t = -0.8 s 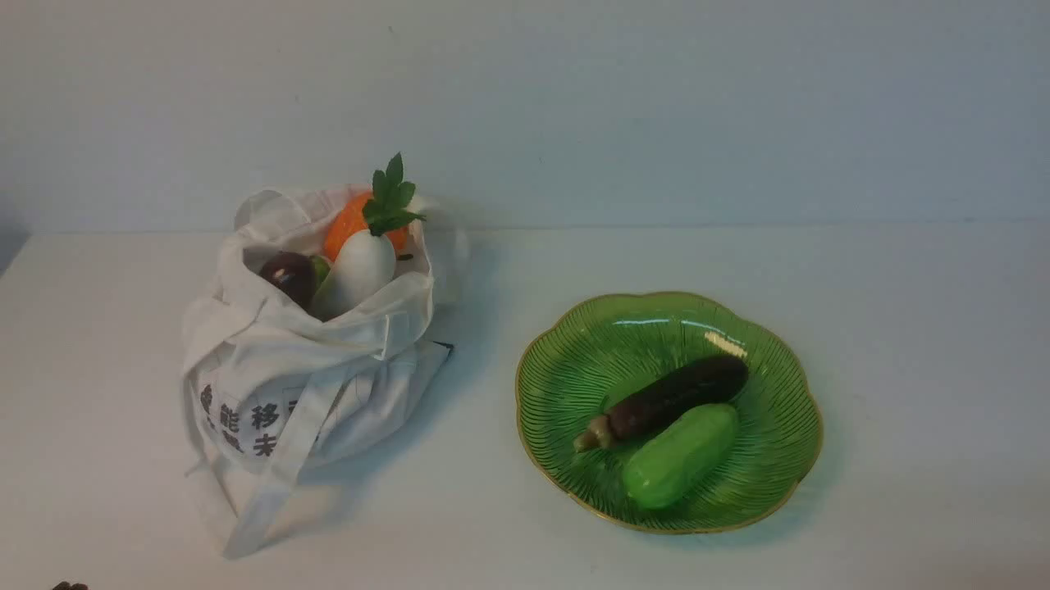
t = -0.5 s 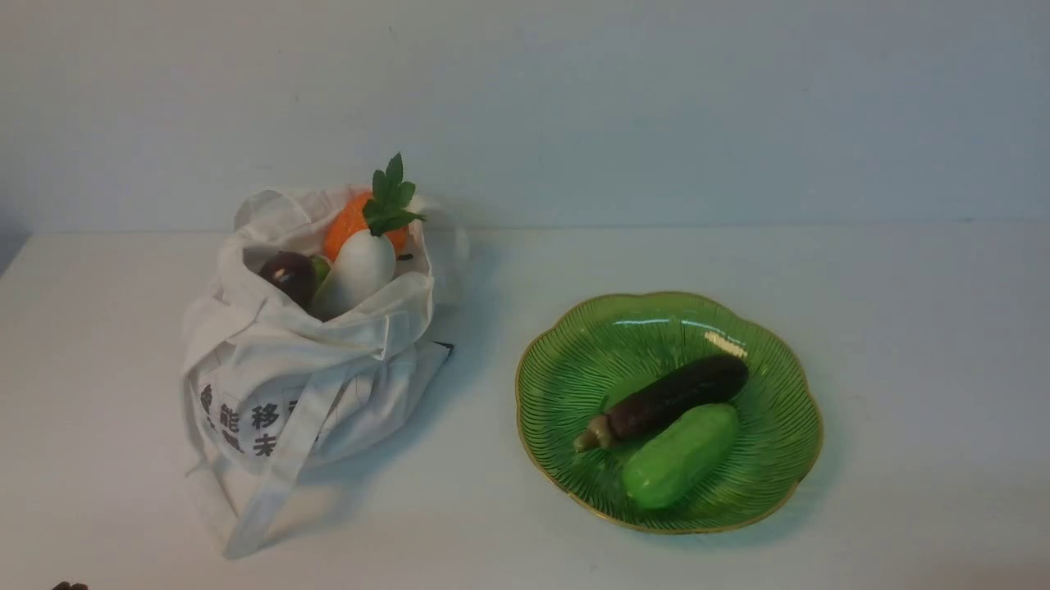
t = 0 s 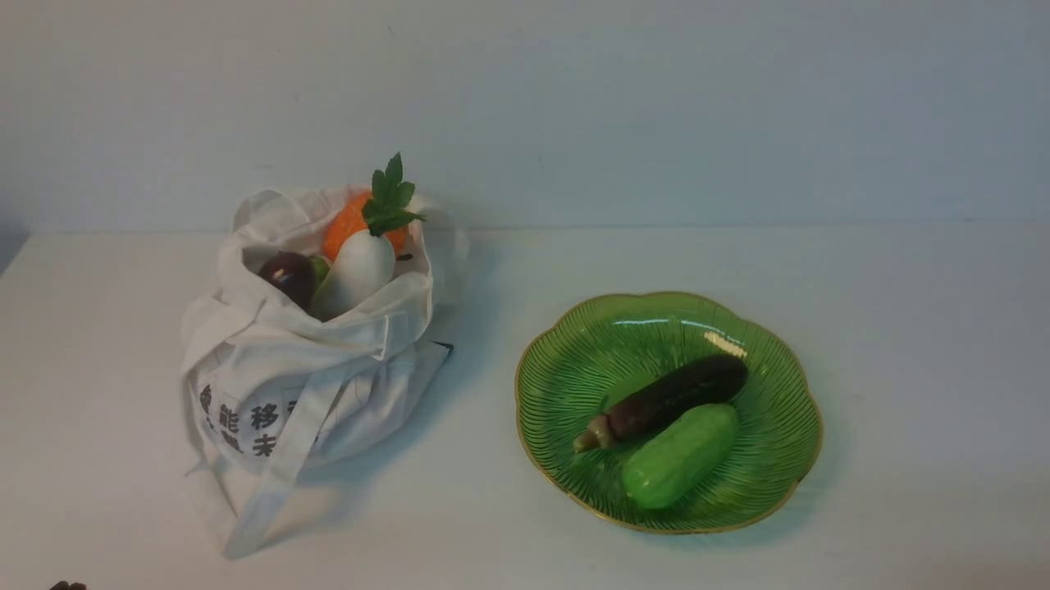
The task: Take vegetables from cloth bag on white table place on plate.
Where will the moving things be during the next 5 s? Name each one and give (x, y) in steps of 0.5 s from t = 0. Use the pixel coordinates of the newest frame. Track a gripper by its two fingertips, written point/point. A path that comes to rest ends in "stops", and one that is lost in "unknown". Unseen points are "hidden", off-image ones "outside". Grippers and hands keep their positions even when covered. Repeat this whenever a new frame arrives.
white radish with green leaves: (363, 257) (363, 257) (363, 257) (363, 257) (363, 258) (363, 259) (364, 262) (396, 125) (535, 224) (630, 338) (625, 358)
robot's left gripper: outside (67, 534)/(67, 534) outside (236, 246)/(236, 246) (324, 244)/(326, 245) (350, 235)/(398, 256) (360, 243)/(398, 258) (357, 61)/(402, 82) (633, 174)/(677, 198) (631, 312)/(676, 331) (575, 254)/(603, 265)

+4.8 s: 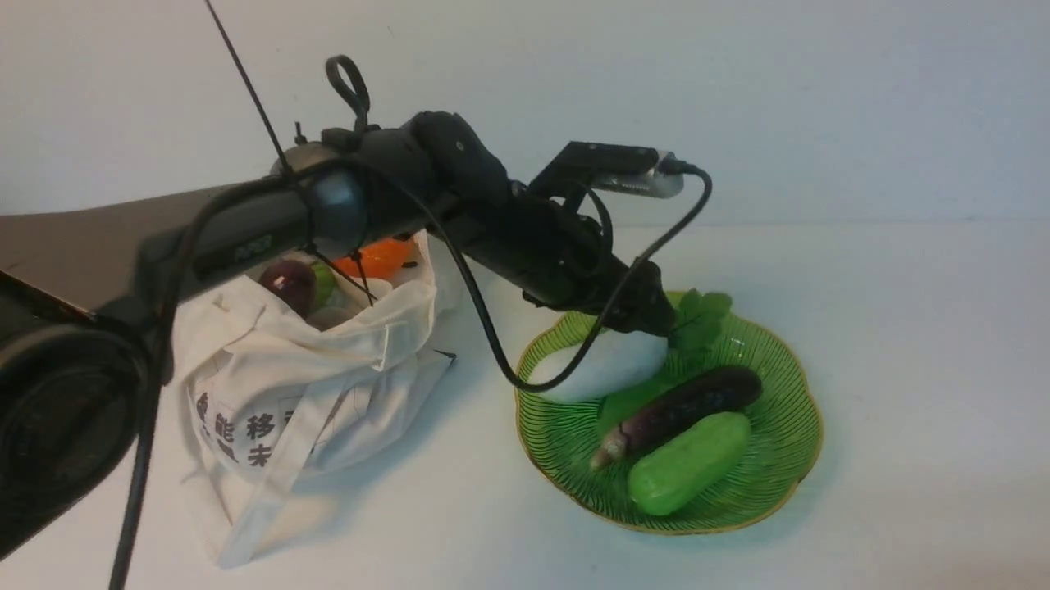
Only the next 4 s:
robot's left gripper: (610, 307)/(668, 324) (447, 69)/(447, 69) outside outside outside (56, 583)/(56, 583) outside stops

